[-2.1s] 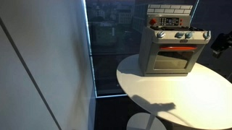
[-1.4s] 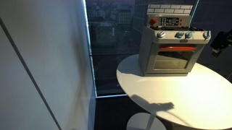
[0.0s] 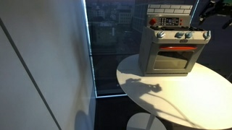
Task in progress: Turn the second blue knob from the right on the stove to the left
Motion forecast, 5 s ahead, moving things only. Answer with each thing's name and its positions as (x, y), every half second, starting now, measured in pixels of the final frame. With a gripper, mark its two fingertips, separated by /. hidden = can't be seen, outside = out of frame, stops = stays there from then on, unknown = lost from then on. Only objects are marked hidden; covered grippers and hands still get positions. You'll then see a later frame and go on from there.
gripper: (223, 28)/(201, 25) (219, 31)/(199, 27) (218, 32)/(198, 27) (214, 32)/(197, 25) (207, 35)/(192, 26) (201, 36)/(188, 26) (199, 35)/(187, 26) (199, 35)/(187, 25) (197, 35)/(186, 26) (196, 35)/(185, 25) (194, 35)/(183, 26)

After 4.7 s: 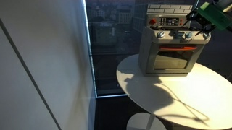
gripper: (195, 35)/(184, 25) (194, 35)/(183, 26) (192, 35)/(182, 26) (191, 34)/(182, 26) (191, 34)/(183, 27) (191, 34)/(184, 29) (190, 35)/(186, 32) stops

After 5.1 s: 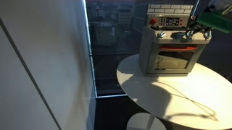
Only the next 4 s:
gripper: (192, 34)/(187, 32) (200, 30)/(194, 29) (207, 29)/(201, 28) (211, 33)/(205, 32) (226, 33)/(208, 32) outside/(217, 35) outside outside outside

